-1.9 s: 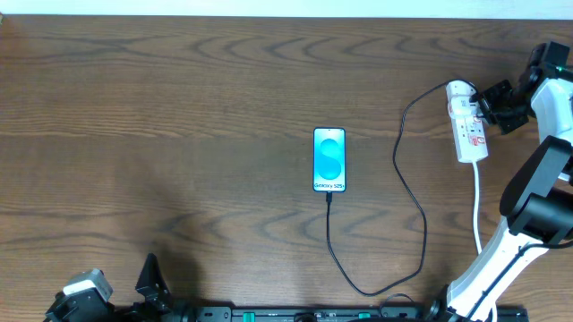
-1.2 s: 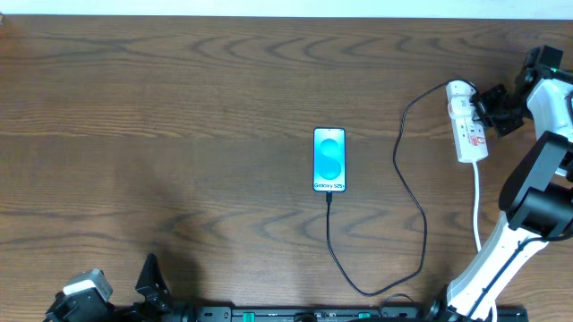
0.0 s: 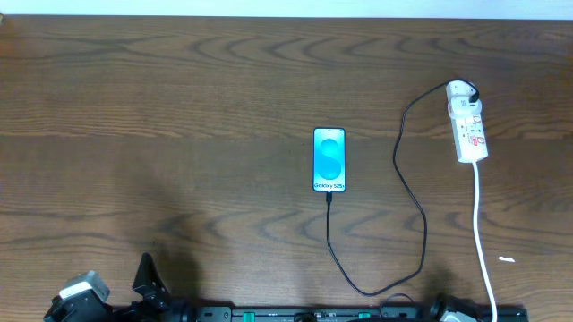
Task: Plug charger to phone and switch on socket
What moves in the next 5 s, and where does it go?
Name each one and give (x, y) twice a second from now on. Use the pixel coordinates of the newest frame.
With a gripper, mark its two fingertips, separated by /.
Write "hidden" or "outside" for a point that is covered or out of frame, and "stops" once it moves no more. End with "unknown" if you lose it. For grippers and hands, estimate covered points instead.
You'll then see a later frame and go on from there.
left gripper: (92, 271)/(146, 253) (91, 266)/(145, 248) (91, 226)/(142, 209) (122, 190)/(169, 177) (134, 186)/(179, 174) (139, 188)/(183, 176) stops
right gripper: outside outside outside outside outside outside outside outside (569, 159)/(571, 187) (559, 168)/(571, 195) (536, 165)/(571, 190)

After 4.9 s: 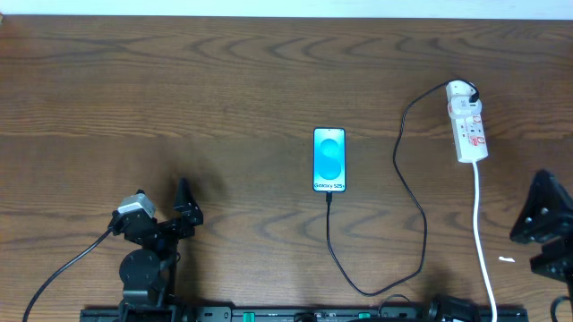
right gripper: (543, 171)/(571, 197) (512, 140)/(571, 165) (476, 155)/(535, 169) (446, 166)/(500, 169) (437, 170)/(488, 174) (428, 175)/(477, 179) (426, 177)/(474, 182) (426, 178)/(476, 183) stops

